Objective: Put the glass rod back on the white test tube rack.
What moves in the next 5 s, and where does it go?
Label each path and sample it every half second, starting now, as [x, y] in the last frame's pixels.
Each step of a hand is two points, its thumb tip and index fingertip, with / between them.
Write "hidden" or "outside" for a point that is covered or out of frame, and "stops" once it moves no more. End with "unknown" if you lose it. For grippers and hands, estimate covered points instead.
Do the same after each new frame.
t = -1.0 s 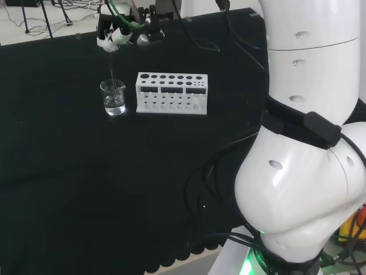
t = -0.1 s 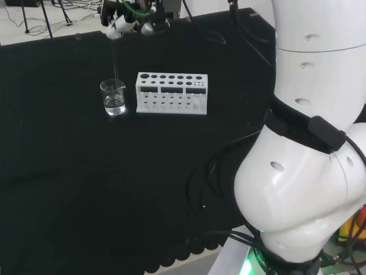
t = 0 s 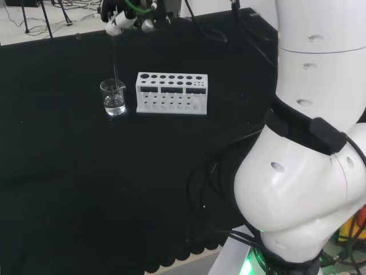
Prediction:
clear glass rod: [115, 57] [126, 36] [145, 36] [147, 37] [144, 43] [142, 50] [142, 55] [142, 59] [142, 64] [143, 66] [144, 68]
five-fingered robot hand: [112, 32]/[109, 27] [124, 12]/[120, 7] [144, 12]/[140, 8] [147, 14]/[143, 9] [144, 19]/[139, 14] [142, 25]/[137, 21] [141, 30]/[137, 26] [141, 36]/[136, 31] [141, 41]/[136, 37] [142, 43]/[137, 39] [143, 46]/[138, 42]

